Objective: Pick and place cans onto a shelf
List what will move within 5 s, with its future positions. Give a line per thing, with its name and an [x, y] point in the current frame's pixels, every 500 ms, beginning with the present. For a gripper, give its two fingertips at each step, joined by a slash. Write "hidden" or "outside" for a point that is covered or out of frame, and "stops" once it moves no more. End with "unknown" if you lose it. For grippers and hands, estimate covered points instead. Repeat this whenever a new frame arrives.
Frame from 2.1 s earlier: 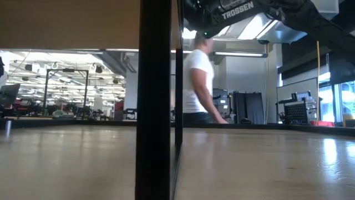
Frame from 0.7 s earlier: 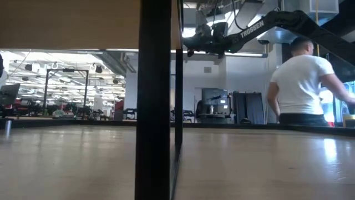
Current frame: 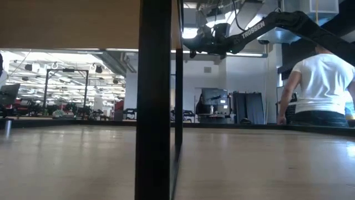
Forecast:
right gripper: [170, 42]/[175, 42] [170, 42]/[175, 42] [170, 42]/[175, 42] [170, 42]/[175, 42] [166, 42]/[179, 38] [176, 19]/[192, 17] [183, 0]/[202, 0] outside outside outside outside

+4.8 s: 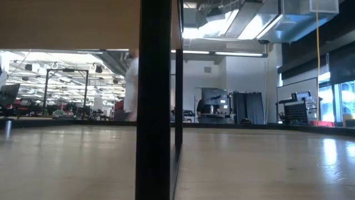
right gripper: outside outside outside [279, 0]/[288, 0] [275, 14]/[279, 12] [274, 26]/[276, 23] [276, 38]/[278, 36] [277, 51]/[278, 49] [274, 63]/[276, 61] [272, 75]/[273, 73] [272, 77]/[273, 75]

